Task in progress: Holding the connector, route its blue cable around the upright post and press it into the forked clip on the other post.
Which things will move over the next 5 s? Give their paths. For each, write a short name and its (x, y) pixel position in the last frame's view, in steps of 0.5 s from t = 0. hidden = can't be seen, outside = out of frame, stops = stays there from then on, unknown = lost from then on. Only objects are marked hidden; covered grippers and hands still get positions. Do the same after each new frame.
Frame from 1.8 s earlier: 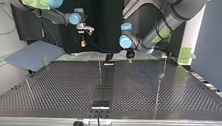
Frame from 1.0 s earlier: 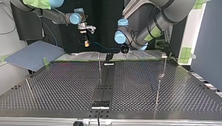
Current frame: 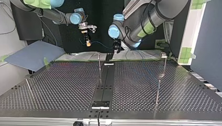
robot's left gripper: (116, 52) (113, 51) (113, 49) (114, 47) (113, 50) (115, 50) (115, 50) (114, 50) (113, 49) (111, 48) (110, 48)
robot's right gripper: (89, 44) (89, 44) (90, 44) (92, 44) (91, 44) (91, 45) (91, 45) (90, 45) (89, 46) (88, 46) (87, 48)

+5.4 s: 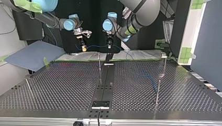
blue cable: (124, 52) (123, 53) (123, 53) (122, 53) (122, 53) (121, 52) (121, 52) (120, 53) (120, 55) (120, 57) (120, 58)
robot's left gripper: (109, 47) (108, 49) (107, 50) (107, 51) (106, 51) (104, 51) (104, 50) (103, 51) (104, 54) (104, 55) (105, 55)
robot's right gripper: (85, 49) (83, 50) (82, 52) (81, 52) (80, 53) stops

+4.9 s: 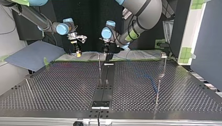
robot's left gripper: (105, 55) (105, 58) (106, 60) (106, 60) (106, 58) (104, 57) (104, 55) (102, 53) stops

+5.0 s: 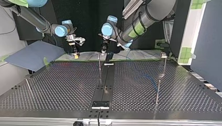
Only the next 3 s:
blue cable: (121, 55) (121, 55) (121, 55) (121, 55) (121, 55) (121, 55) (116, 58)
robot's left gripper: (103, 53) (105, 52) (106, 50) (109, 45) (114, 44) (120, 37) (122, 35)
robot's right gripper: (77, 56) (77, 56) (77, 56) (77, 56) (77, 56) (77, 56) (71, 58)

